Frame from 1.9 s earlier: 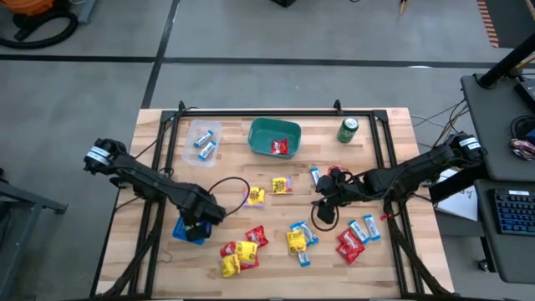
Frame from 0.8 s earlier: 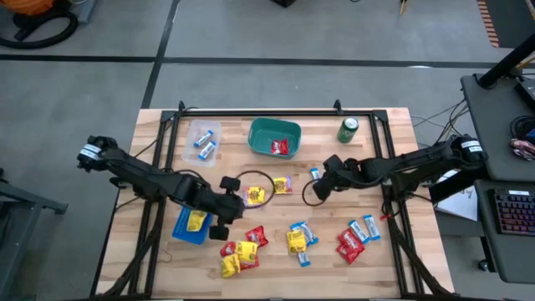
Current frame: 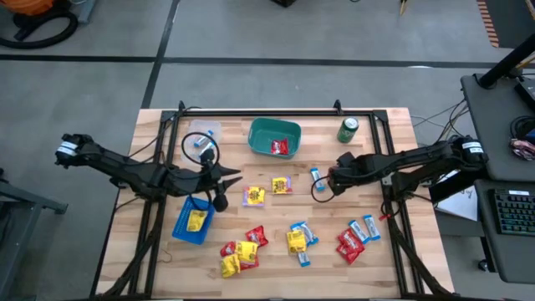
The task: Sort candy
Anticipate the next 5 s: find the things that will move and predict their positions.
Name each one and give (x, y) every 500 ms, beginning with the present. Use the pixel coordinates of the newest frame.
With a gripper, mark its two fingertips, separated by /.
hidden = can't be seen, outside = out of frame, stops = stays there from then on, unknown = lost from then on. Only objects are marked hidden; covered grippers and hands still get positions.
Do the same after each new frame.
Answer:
red candy packet: hidden (337, 173) (334, 171) (330, 169) (316, 156) (291, 134) (284, 144) stops
robot's left gripper: (241, 172)/(242, 177) (243, 174)/(244, 178) (245, 176)/(246, 180) (246, 176)/(248, 181) (247, 177)/(248, 181) (247, 177)/(248, 181) (247, 177)/(248, 181) (247, 177)/(249, 181) (248, 176)/(250, 180) (248, 176)/(250, 180) (252, 180)/(253, 184)
robot's right gripper: (343, 178)/(351, 173) (339, 179)/(347, 174) (337, 180)/(342, 177) (338, 176)/(338, 176) (319, 160)/(319, 160) (294, 137)/(294, 137) (287, 137)/(291, 134) (288, 159)/(293, 152) (298, 188)/(301, 179) (305, 200)/(306, 190) (320, 210)/(321, 200)

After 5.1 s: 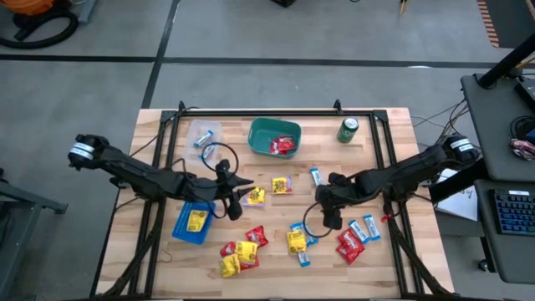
yellow and purple candy packet: (254, 196) (254, 196) (254, 196) (254, 196) (254, 196) (251, 194) (236, 202) hidden hidden hidden hidden
robot's left gripper: (254, 183)/(255, 187) (260, 195)/(261, 200) (256, 197)/(258, 207) (254, 195)/(256, 205) (253, 199)/(254, 201) (255, 196)/(255, 196) (221, 213)/(221, 213) (192, 225)/(192, 225) (195, 215)/(195, 215) (195, 213)/(196, 218) (198, 215)/(198, 220)

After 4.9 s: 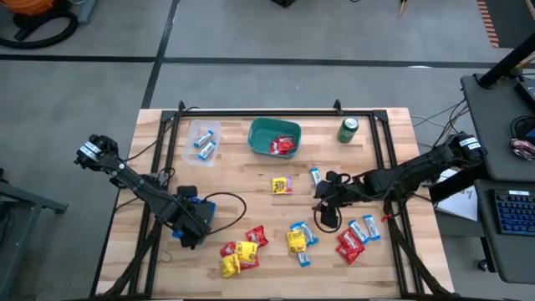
blue and white candy bar: (317, 179) (317, 179) (317, 179) (316, 179) (316, 178) (315, 178) (308, 184) (299, 194) (295, 199) (291, 204) (271, 192)
robot's left gripper: (197, 215)/(198, 219) (221, 211)/(221, 216) (239, 187)/(239, 192) (242, 165)/(244, 170) (249, 167)/(251, 171) (249, 167)/(252, 171) (256, 177)/(257, 181) (271, 192)/(272, 202) (286, 197)/(286, 207) (286, 202)/(286, 203) (278, 192)/(278, 192)
robot's right gripper: (313, 208)/(314, 198) (312, 184)/(318, 178) (317, 181)/(324, 177) (317, 181)/(324, 177) (314, 180)/(322, 175) (314, 181)/(318, 178) (310, 182)/(311, 181) (291, 205)/(291, 204) (292, 209)/(292, 208) (292, 209)/(291, 207) (294, 201)/(294, 194)

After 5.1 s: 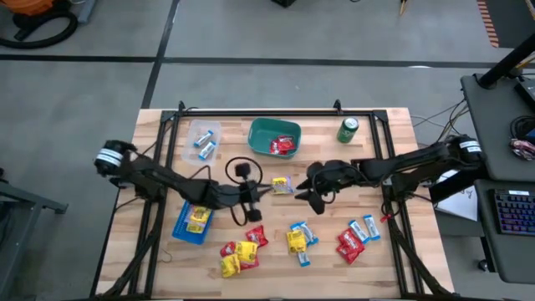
blue and white candy bar: (267, 190) hidden hidden hidden hidden hidden (204, 148) stops
robot's left gripper: (272, 186)/(272, 186) (215, 142)/(215, 142) (205, 146)/(206, 146) (204, 146)/(205, 147) (202, 146)/(208, 149) (218, 147)/(224, 151) (239, 166)/(243, 172) (242, 169)/(246, 176) (261, 192)/(262, 200) (279, 188)/(280, 195) (277, 187)/(278, 190)
robot's right gripper: (295, 196)/(296, 188) (295, 188)/(298, 180) (295, 189)/(298, 181) (295, 189)/(298, 181) (295, 189)/(298, 181) (296, 189)/(299, 182) (303, 197)/(306, 190) (333, 217)/(338, 213) (332, 211)/(337, 206) (329, 208)/(333, 202) (327, 207)/(331, 201)

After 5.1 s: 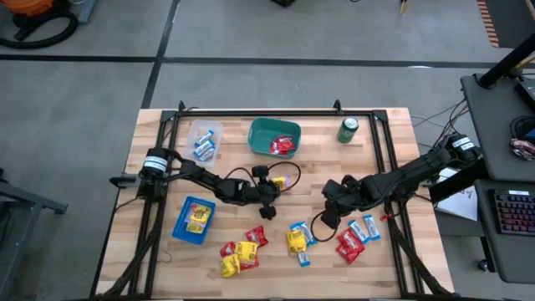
yellow and purple candy packet: (280, 184) (280, 191) (239, 198) (204, 210) (203, 215) (200, 219) (197, 223) stops
robot's left gripper: (278, 188)/(278, 189) (277, 195)/(277, 195) (237, 202)/(237, 202) (198, 211)/(198, 211) (191, 216)/(193, 218) (219, 216)/(220, 223) (246, 220)/(245, 225) (247, 213)/(247, 219) (249, 214)/(249, 220) (253, 216)/(253, 221) (268, 226)/(268, 231)
robot's right gripper: (326, 207)/(330, 200) (323, 204)/(326, 198) (319, 204)/(323, 198) (317, 205)/(321, 198) (317, 205)/(320, 199) (316, 218)/(320, 212) (349, 230)/(355, 225) (355, 226)/(361, 220) (352, 227)/(357, 222) (347, 218)/(348, 217) (339, 206)/(339, 206)

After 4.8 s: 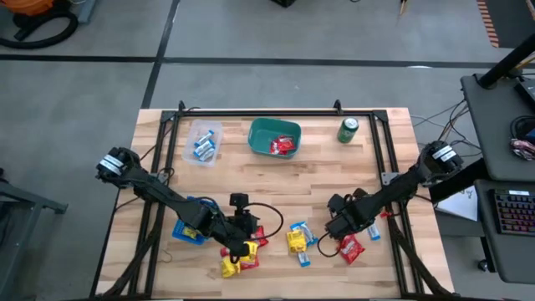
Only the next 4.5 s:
blue and white candy bar: hidden (313, 193) (307, 190) (302, 186) (298, 184) (296, 195) (296, 198) (295, 197) (295, 196) (292, 201)
robot's left gripper: (259, 220)/(259, 225) (277, 232)/(276, 237) (281, 226)/(280, 231) (281, 214)/(281, 219) (281, 207)/(281, 212) (280, 207)/(281, 212) (280, 207)/(281, 212) (280, 207)/(281, 212) (280, 208)/(281, 212) (279, 201)/(281, 210)
robot's right gripper: (345, 214)/(345, 214) (326, 192)/(326, 192) (321, 189)/(321, 189) (307, 190)/(307, 189) (303, 175)/(304, 173) (302, 189)/(303, 188) (300, 194)/(300, 191) (297, 206)/(295, 194) (292, 197)/(292, 193) (289, 203)/(289, 202)

